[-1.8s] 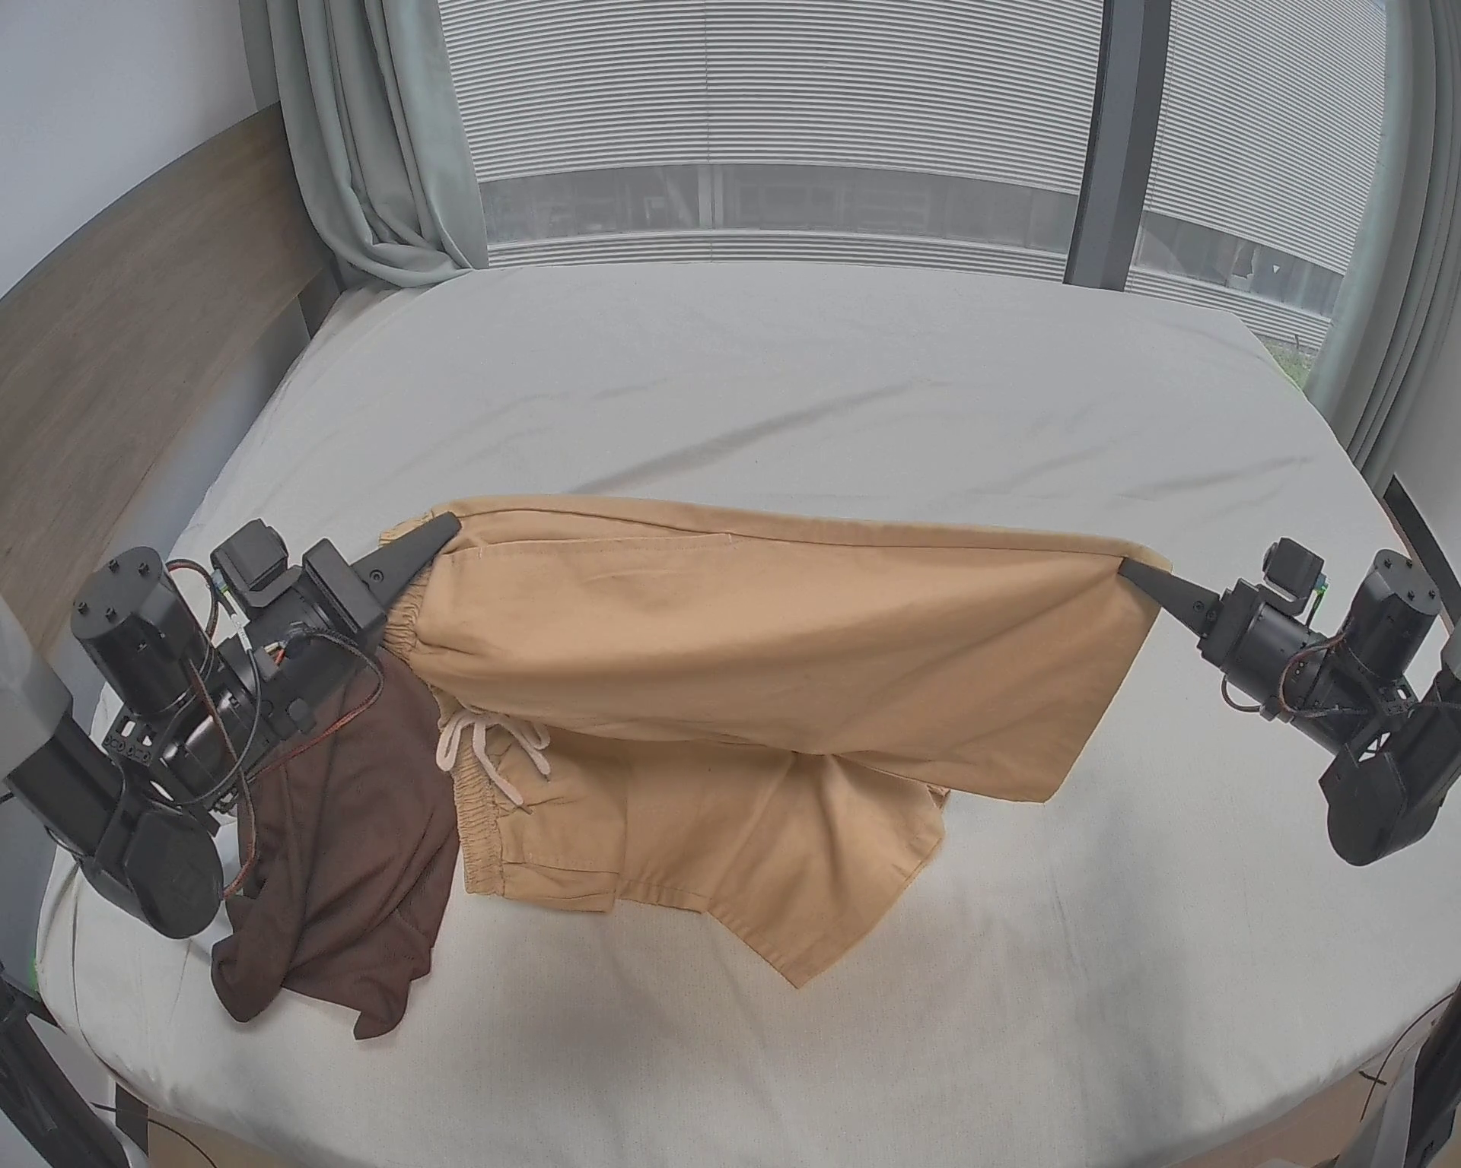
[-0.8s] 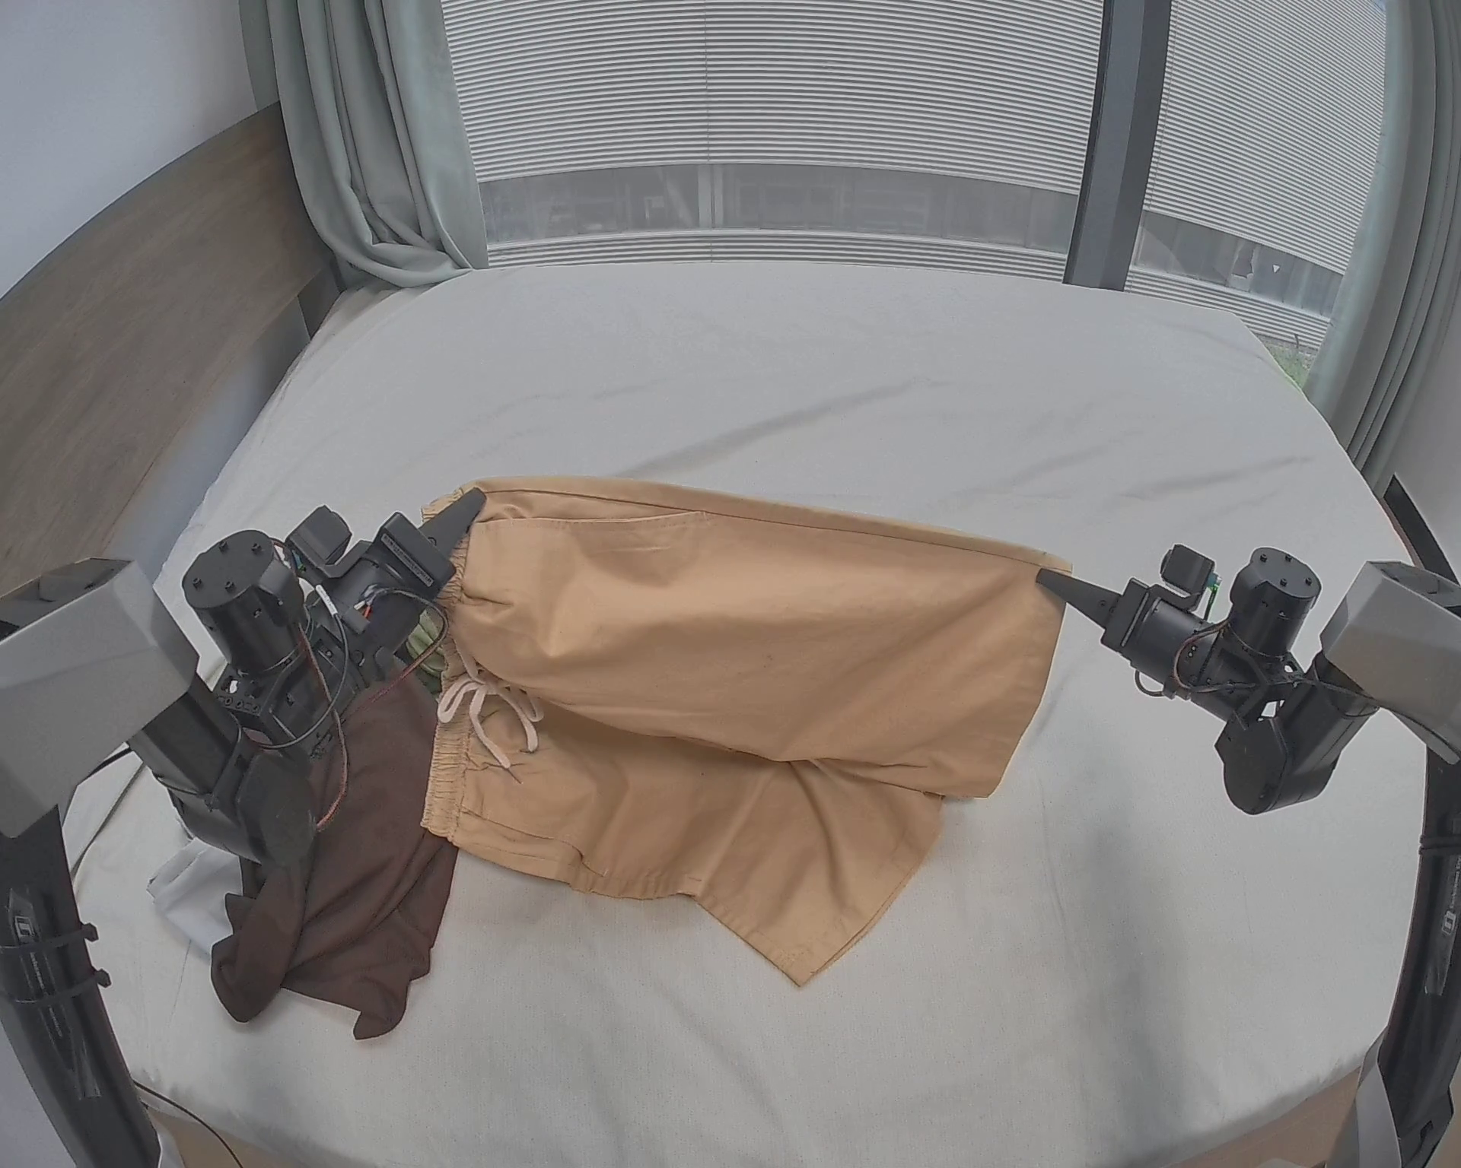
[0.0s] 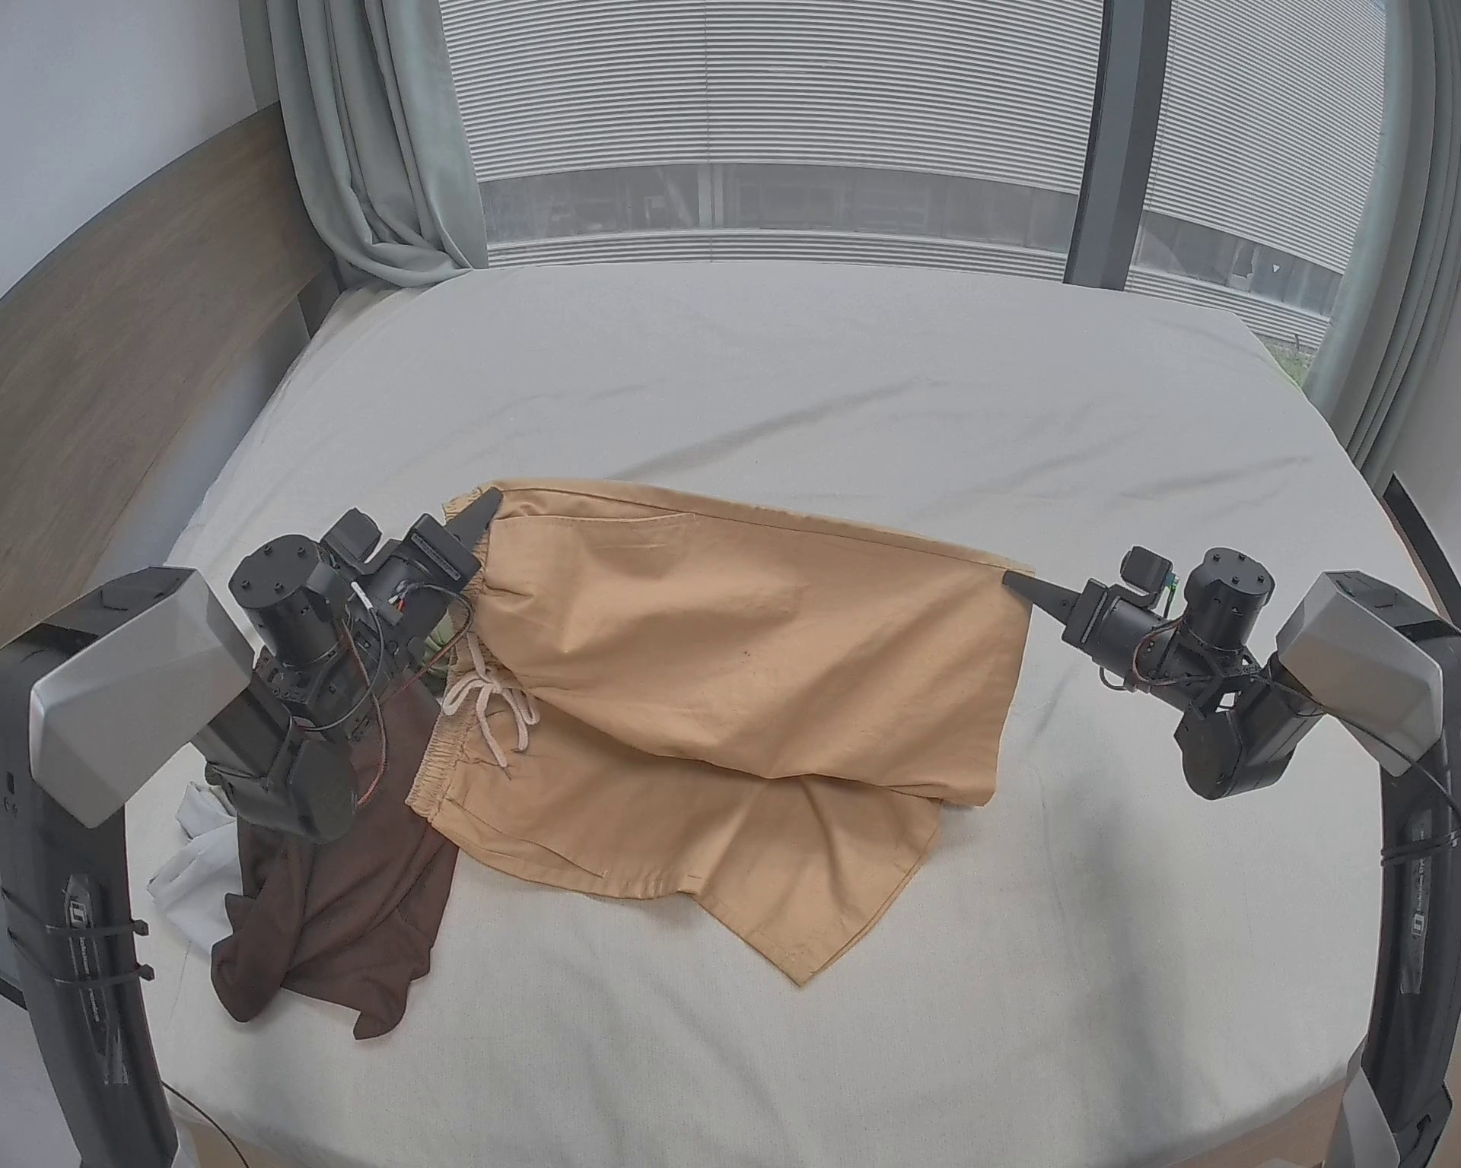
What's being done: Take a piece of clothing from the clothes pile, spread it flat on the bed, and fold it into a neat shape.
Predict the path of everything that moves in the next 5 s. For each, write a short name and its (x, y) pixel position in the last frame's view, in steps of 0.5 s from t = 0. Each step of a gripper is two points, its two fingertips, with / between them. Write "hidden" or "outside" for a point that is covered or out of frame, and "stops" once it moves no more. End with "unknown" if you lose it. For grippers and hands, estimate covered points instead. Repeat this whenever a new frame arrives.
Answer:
tan shorts: (721, 696) (721, 696) (712, 714) (703, 732) (703, 745) stops
robot's left gripper: (490, 498)/(492, 494) (494, 500)/(497, 497) (482, 523)/(525, 475) (449, 549)/(499, 496) (400, 560)/(452, 504) (394, 643)/(450, 605) (393, 697)/(457, 671) (397, 741)/(461, 712) (387, 783)/(450, 751) (406, 785)/(468, 754) (438, 777)/(443, 775)
robot's right gripper: (1010, 574)/(1012, 575) (1010, 574)/(1012, 576) (993, 576)/(1025, 593) (1000, 656)/(1037, 658) (985, 720)/(1030, 717) (958, 759)/(1006, 750) (946, 810)/(995, 799) (933, 823)/(985, 812) (932, 823)/(983, 812) (931, 819)/(983, 808) (923, 828)/(975, 816)

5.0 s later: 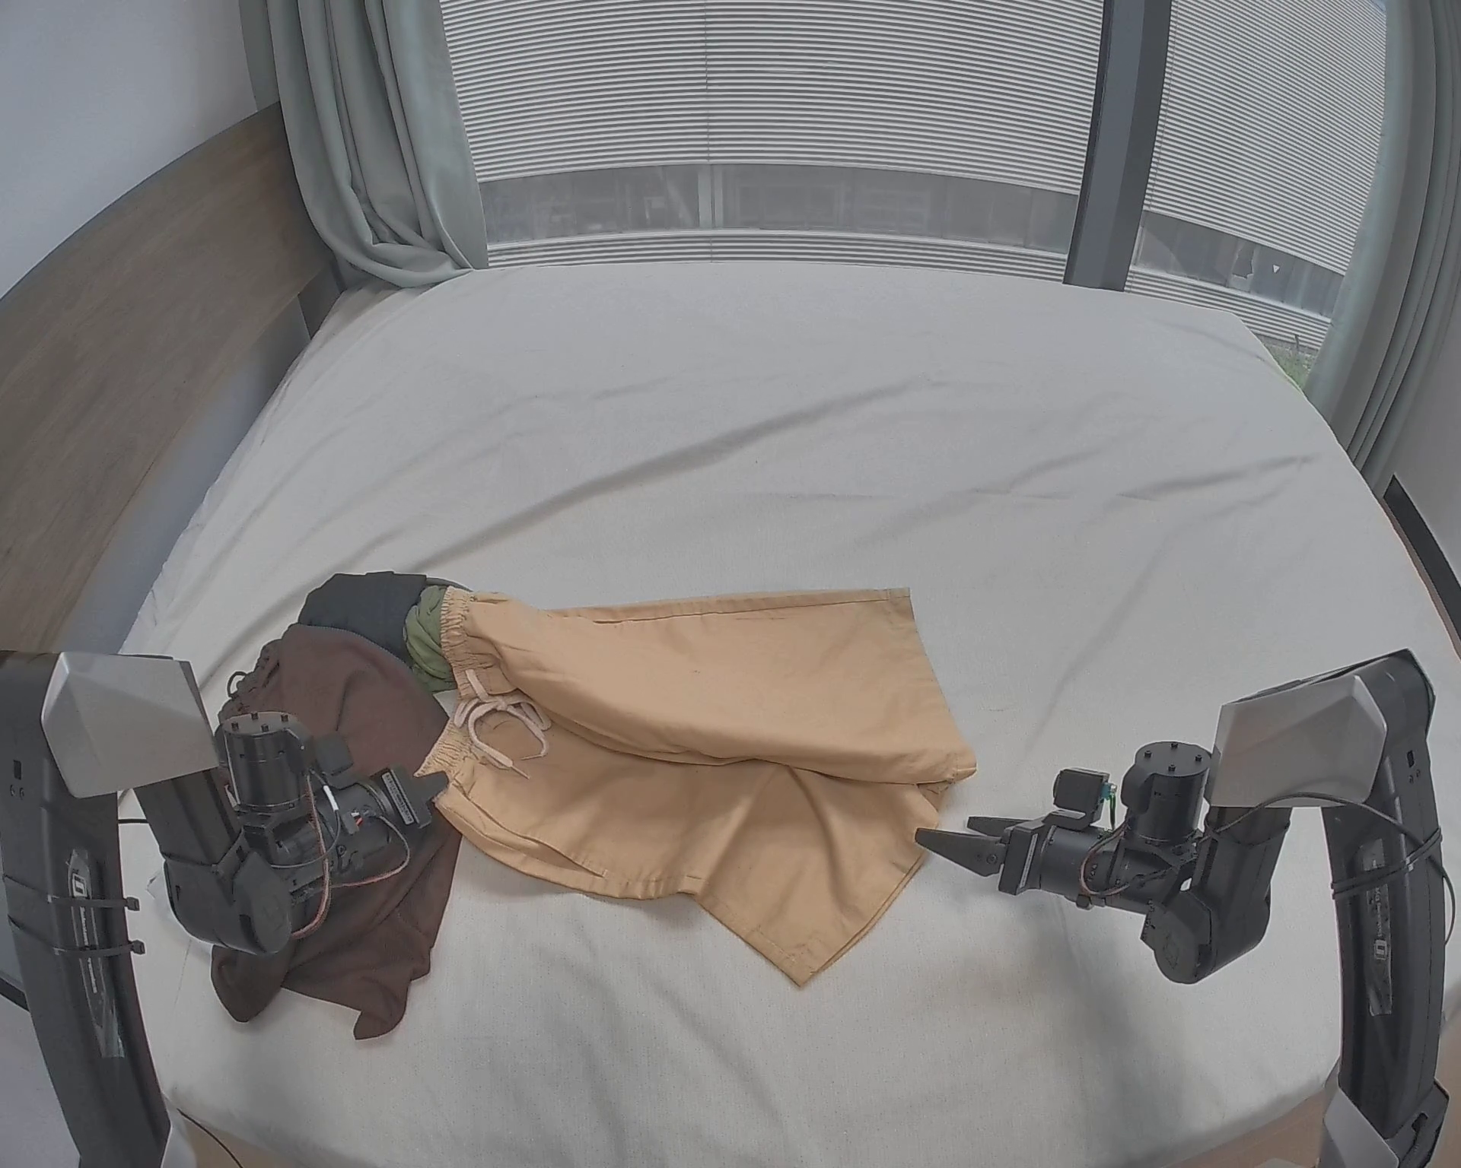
tan shorts: (703, 753) (703, 753) (703, 753) (701, 755) (701, 757) (701, 757) (701, 760) (709, 763) (714, 767) (717, 772) (721, 777)
robot's left gripper: (438, 777)/(443, 775) (438, 776)/(443, 774) (438, 775)/(443, 773) (444, 795)/(449, 793) (438, 792)/(442, 790) (440, 803)/(446, 801) (443, 808)/(448, 806) (444, 808)/(449, 806) (449, 811)/(454, 809) (461, 819)/(466, 817) (462, 822)/(468, 820)
robot's right gripper: (923, 828)/(975, 816) (888, 853)/(946, 840) (892, 856)/(898, 855) (936, 842)/(939, 841) (949, 838)/(961, 838) (866, 855)/(924, 848) (879, 847)/(887, 846) (927, 825)/(930, 825) (972, 828)/(975, 829) (963, 823)/(997, 829) (941, 888)/(1004, 894)

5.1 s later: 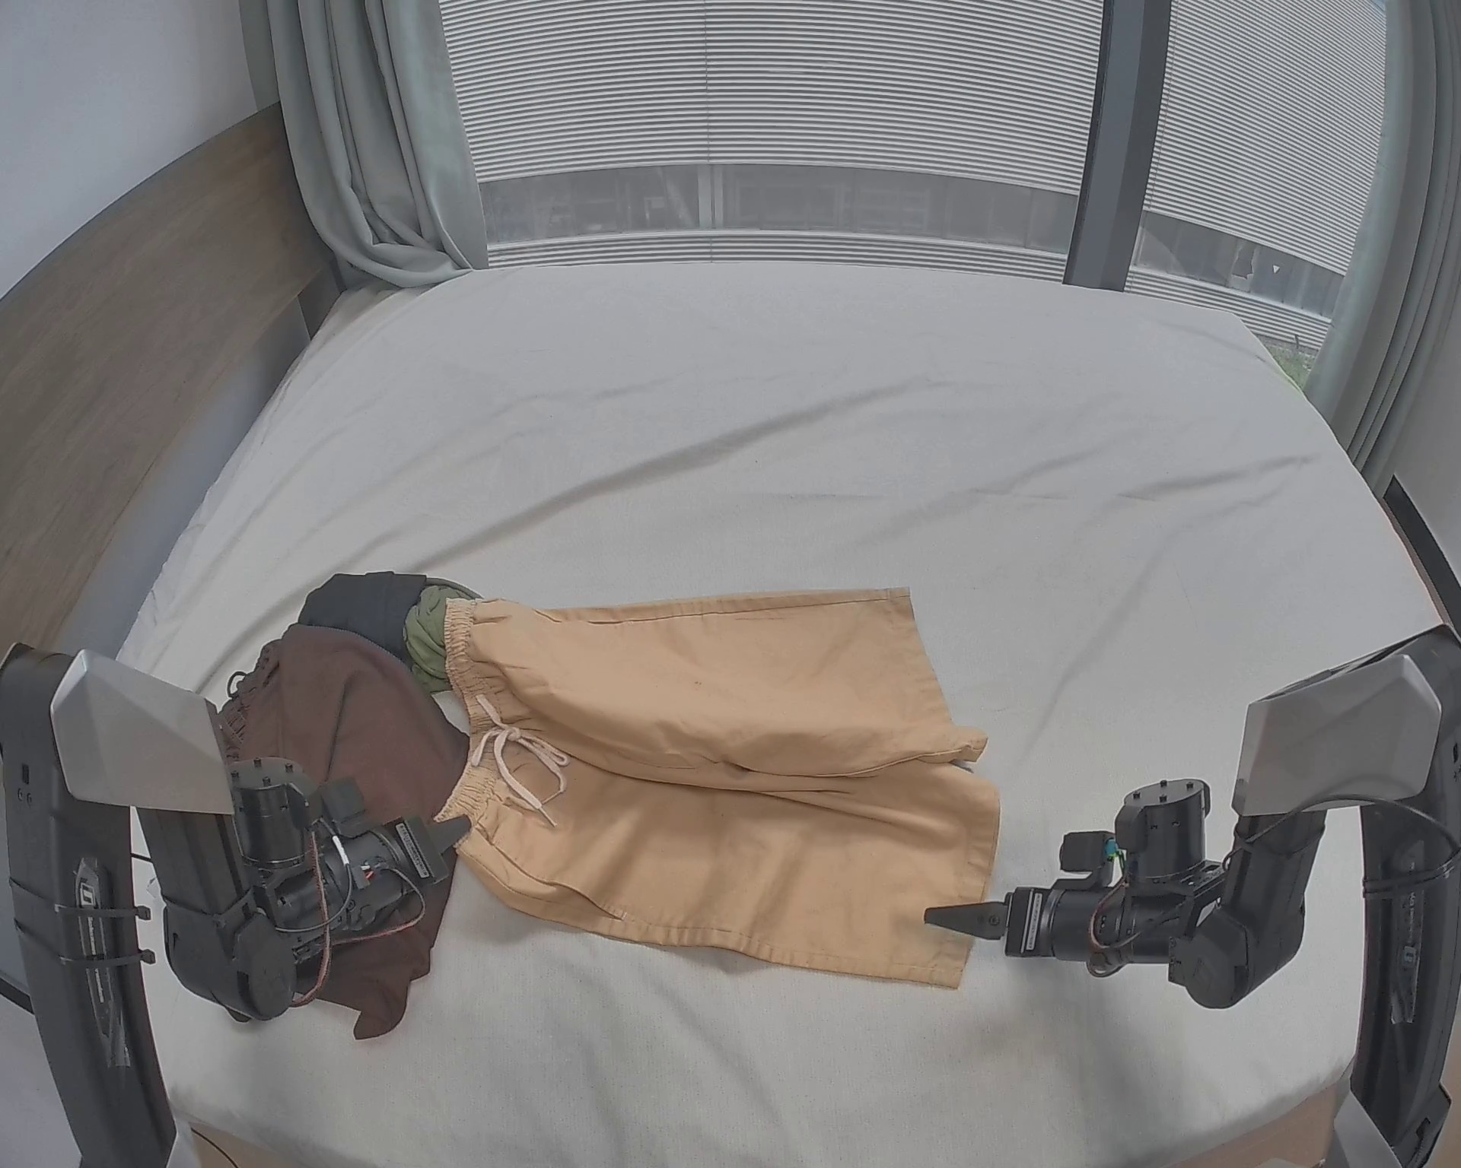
tan shorts: (721, 778) (721, 778) (721, 778) (721, 782) (721, 791) (721, 803) (719, 818) (719, 826) stops
robot's left gripper: (462, 821)/(467, 819) (461, 820)/(466, 818) (460, 818)/(465, 816) (460, 818)/(465, 816) (460, 828)/(465, 827) (437, 881)/(443, 880) (427, 937)/(433, 937) (430, 945)/(436, 945) (400, 954)/(472, 951) (412, 962)/(484, 957) (432, 962)/(484, 957)
robot's right gripper: (932, 906)/(996, 910) (908, 940)/(974, 939) (895, 944)/(964, 942) (928, 943)/(934, 943) (949, 955)/(952, 955) (974, 987)/(978, 986) (991, 1001)/(995, 1001) (992, 992)/(996, 991) (957, 1000)/(1027, 984) stops

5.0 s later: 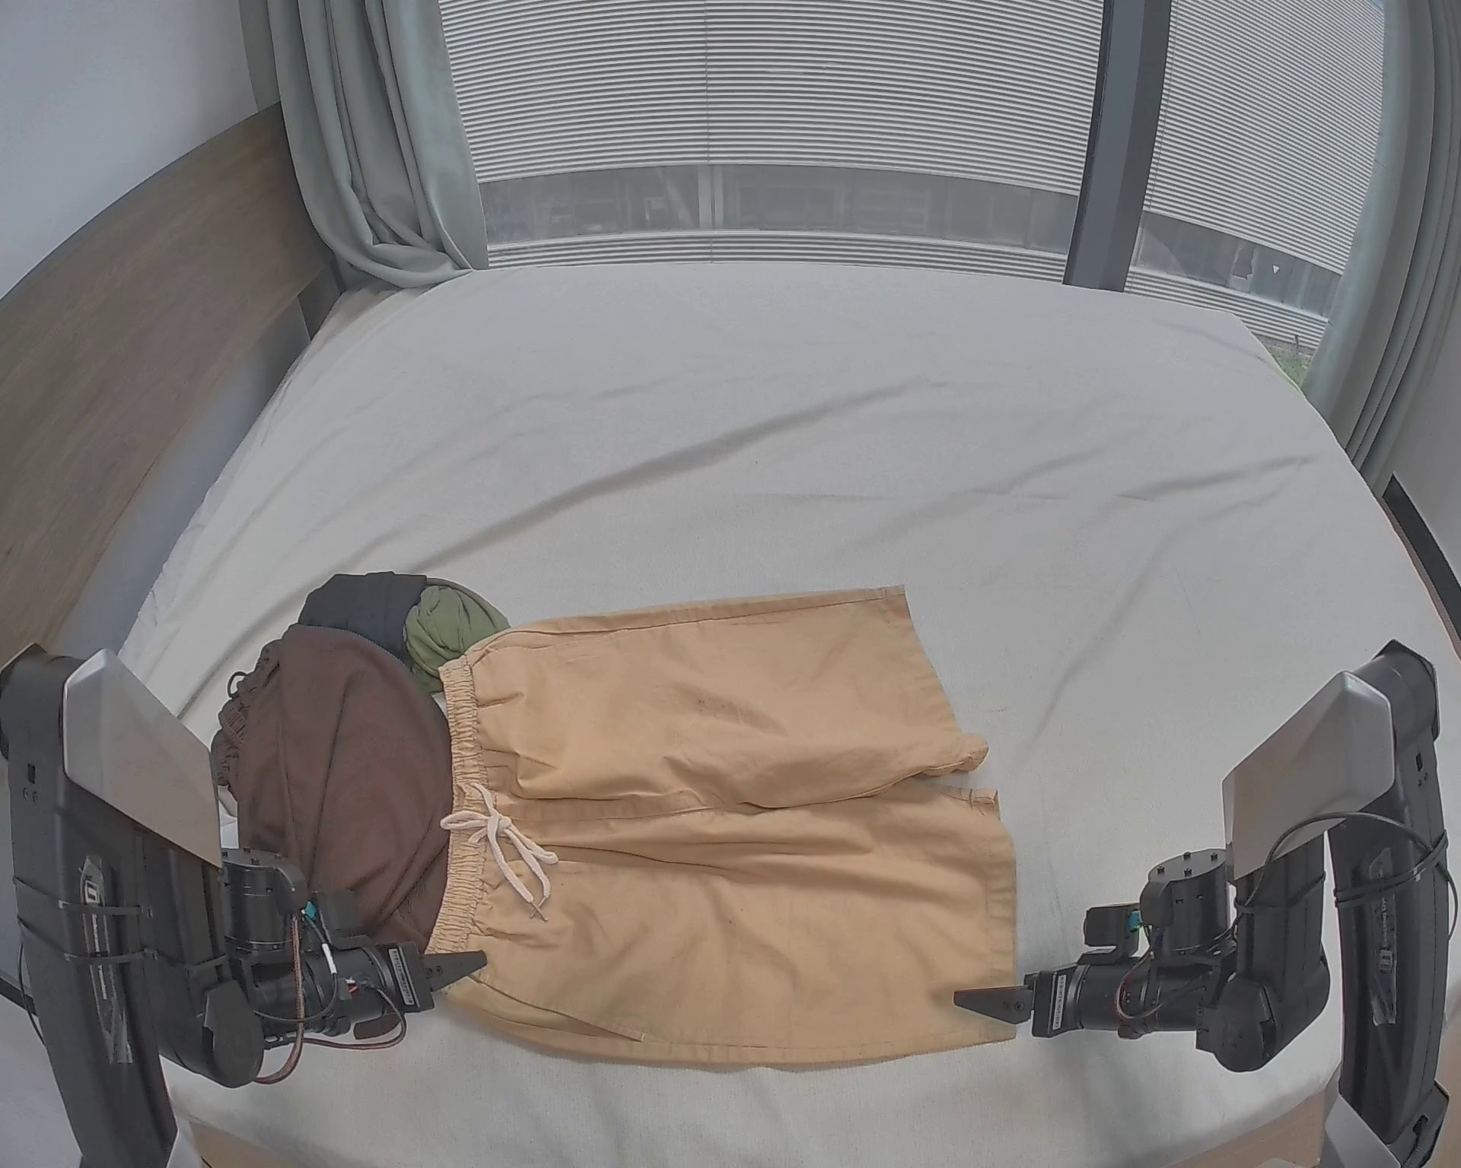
tan shorts: (719, 830) (719, 830) (719, 830) (719, 830) (724, 846) (728, 856) (727, 841) (721, 806) (720, 779) (726, 762) (730, 748)
robot's left gripper: (432, 962)/(484, 957) (454, 961)/(460, 960) (455, 961)/(461, 961) (455, 963)/(461, 962) (449, 997)/(454, 997) (448, 1014)/(454, 1014) (448, 960)/(454, 959) (442, 891)/(446, 889) (435, 850)/(439, 847) (427, 819)/(431, 816) (421, 798)/(425, 793)
robot's right gripper: (961, 991)/(1031, 976) (957, 996)/(1027, 980) (950, 1022)/(1019, 1003) (984, 1017)/(988, 1016) (1002, 1036)/(1006, 1035) (1006, 1044)/(1010, 1043) (1009, 990)/(1013, 989) (1002, 876)/(1005, 875) (999, 804)/(1003, 803) (1000, 733)/(1003, 733) (999, 677)/(1003, 678)

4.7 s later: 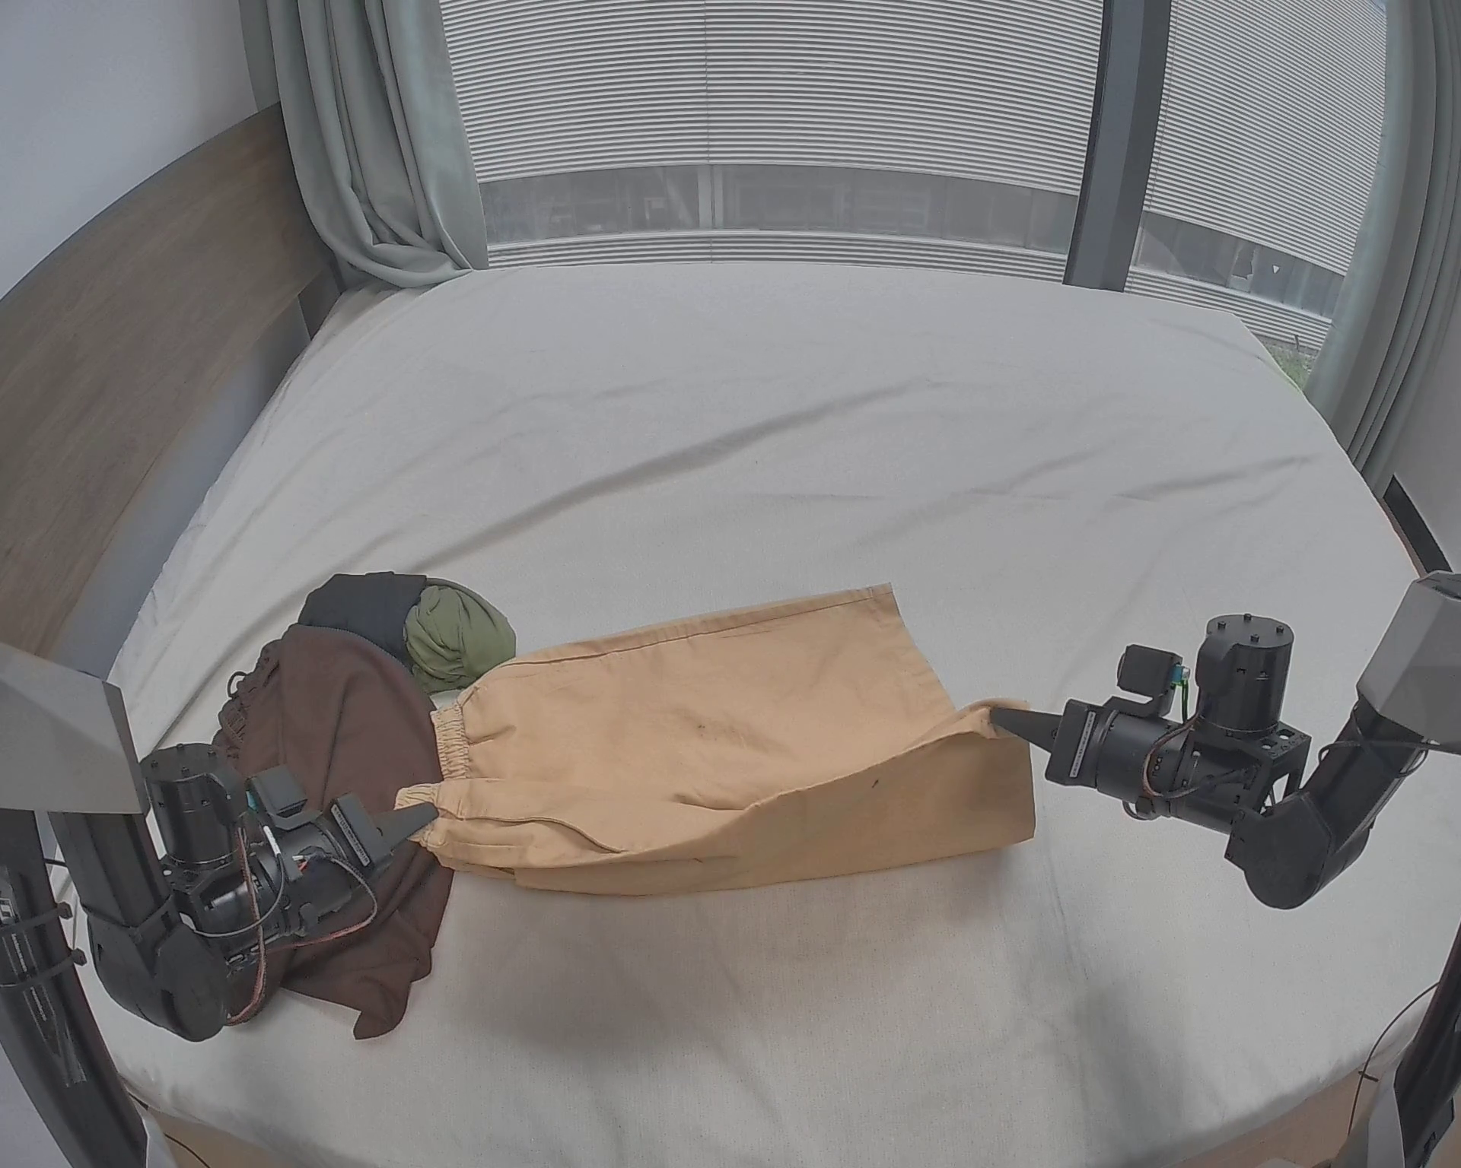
tan shorts: (728, 755) (732, 742) (733, 730) (725, 722) (721, 725) (717, 728) stops
robot's left gripper: (426, 812)/(430, 808) (419, 788)/(423, 784) (411, 753)/(415, 748) (403, 716)/(406, 711) (422, 705)/(426, 699) (425, 709)/(428, 704) (418, 719)/(431, 696) (398, 728)/(436, 661) (401, 693)/(438, 624) (373, 652)/(434, 634) (347, 656)/(419, 659)
robot's right gripper: (998, 709)/(1002, 710) (996, 655)/(1000, 656) (983, 593)/(987, 595) (953, 565)/(957, 566) (940, 575)/(944, 577) (934, 575)/(938, 577) (929, 575)/(933, 576) (899, 543)/(967, 569) (919, 581)/(987, 610) (954, 615)/(1014, 643) (973, 676)/(1033, 706)

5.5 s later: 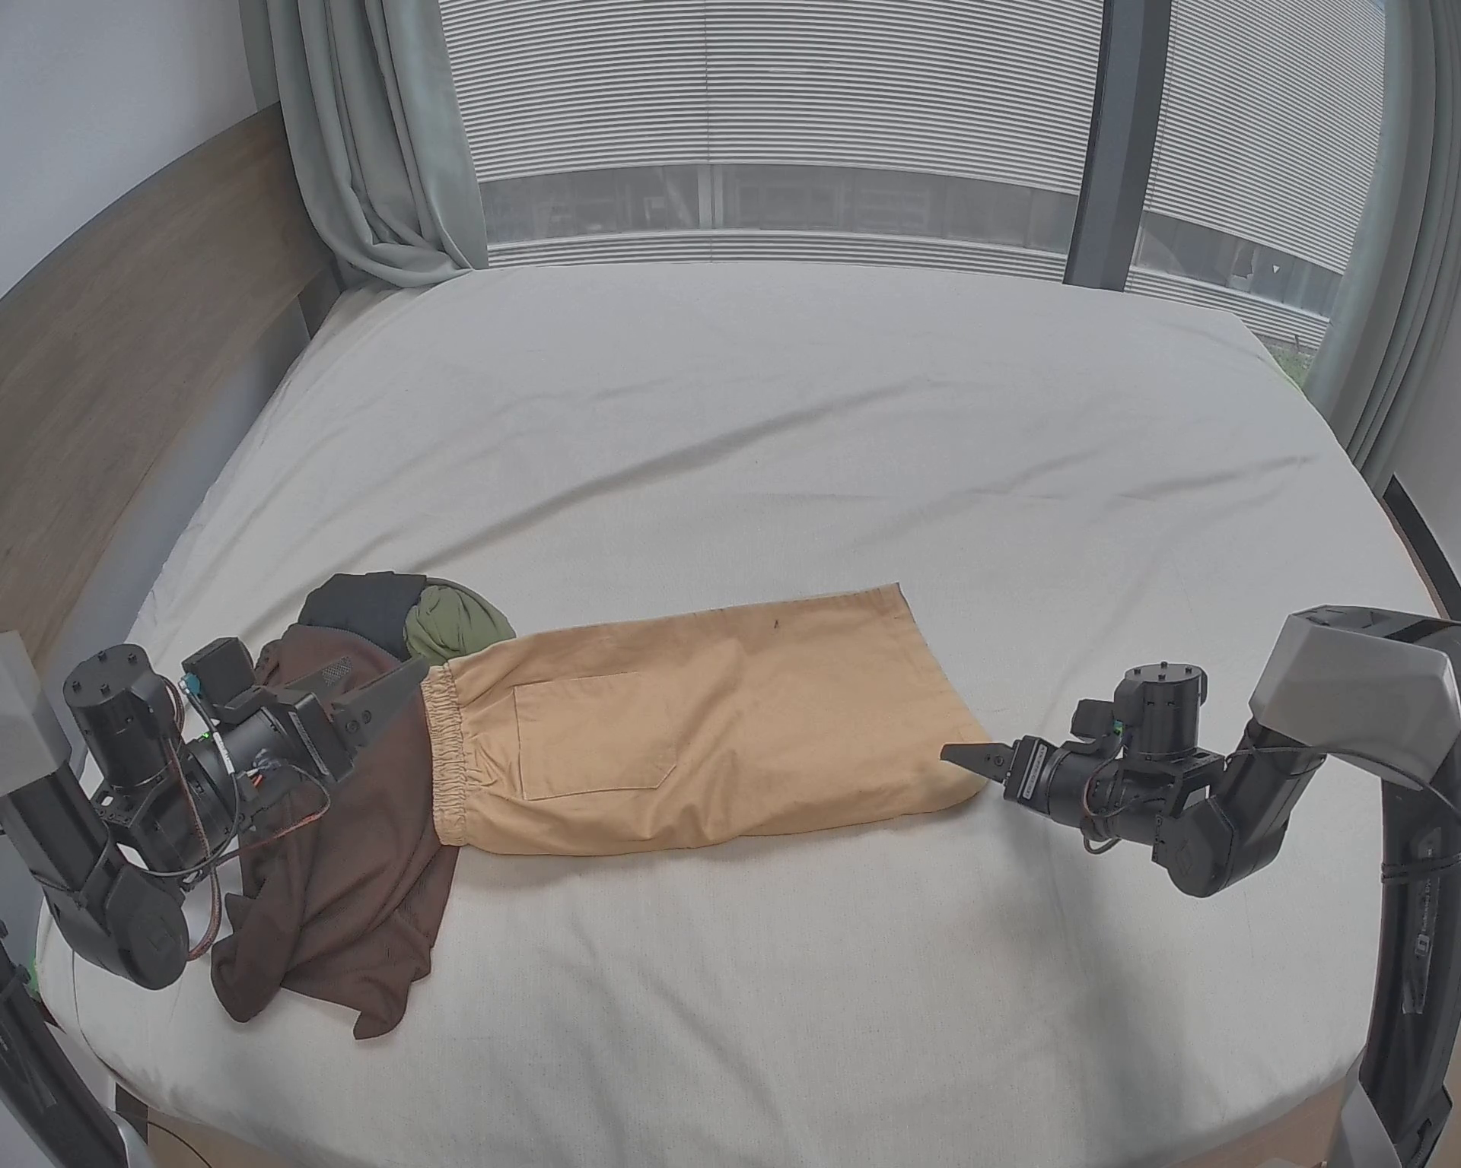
tan shorts: (705, 728) (705, 728) (705, 728) (705, 728) (708, 730) (735, 750) (782, 788) (823, 825) (834, 836) stops
robot's left gripper: (347, 660)/(418, 662) (342, 660)/(413, 660) (344, 664)/(413, 663) (344, 665)/(414, 664) (346, 668)/(416, 668) (352, 681)/(420, 678) (358, 696)/(427, 693) (381, 720)/(446, 723) (400, 725)/(464, 729) (436, 757)/(496, 766) (453, 779)/(509, 780)
robot's right gripper: (948, 746)/(1010, 773) (899, 772)/(962, 798) (847, 769)/(910, 798) (821, 757)/(884, 787) (852, 783)/(857, 785) (895, 797)/(900, 799) (946, 834)/(951, 835) (995, 883)/(1000, 884) (1009, 903)/(1017, 904) (984, 973)/(1065, 968) (938, 986)/(1015, 958)

